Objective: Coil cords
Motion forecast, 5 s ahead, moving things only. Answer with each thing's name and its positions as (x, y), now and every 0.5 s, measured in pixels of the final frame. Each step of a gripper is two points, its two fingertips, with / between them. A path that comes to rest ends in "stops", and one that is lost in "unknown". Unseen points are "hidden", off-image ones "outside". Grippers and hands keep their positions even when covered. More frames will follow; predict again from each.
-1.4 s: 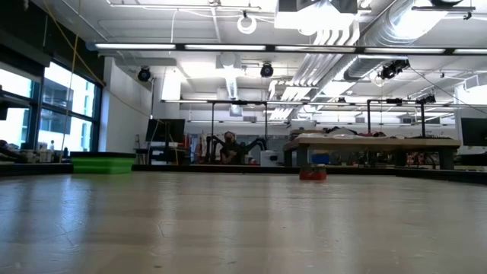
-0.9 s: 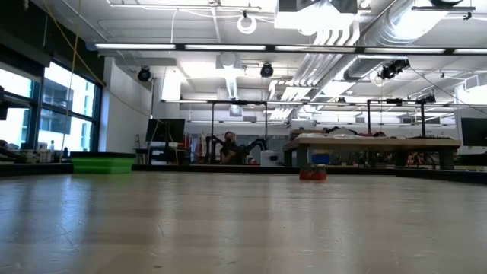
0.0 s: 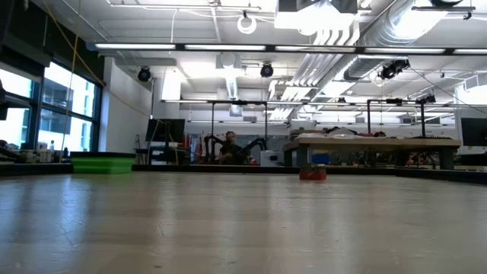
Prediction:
black spool with blue cord: hidden hidden hidden hidden hidden hidden hidden (227, 5) (232, 44) (239, 134) (233, 168)
robot's left gripper: outside outside outside outside outside outside outside outside (188, 16)/(185, 3) (135, 68)/(137, 53) (119, 74)/(123, 58)
robot's right gripper: outside outside outside outside outside outside outside outside (246, 31)/(246, 31) (257, 116)/(257, 116) (250, 170)/(250, 170)

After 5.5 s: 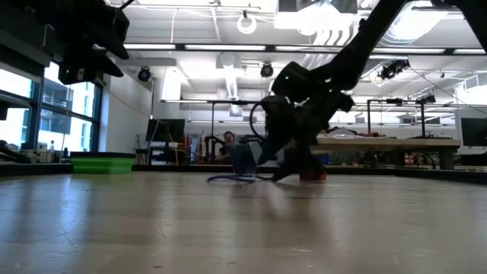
black spool with blue cord: (242, 161) (235, 173) stops
robot's left gripper: (119, 76)/(123, 61) (126, 75)/(130, 61) (117, 76)/(121, 64) (138, 78)/(138, 78) (138, 94)/(138, 94) (141, 101)/(141, 101) (130, 86)/(130, 86) (125, 69)/(125, 68) stops
robot's right gripper: (261, 167)/(272, 182) (272, 129)/(282, 145) (341, 79)/(346, 86) (351, 45)/(351, 45) (362, 114)/(362, 114) (369, 138)/(369, 138) (367, 97)/(367, 97) (371, 78)/(371, 78) (377, 71)/(377, 71) stops

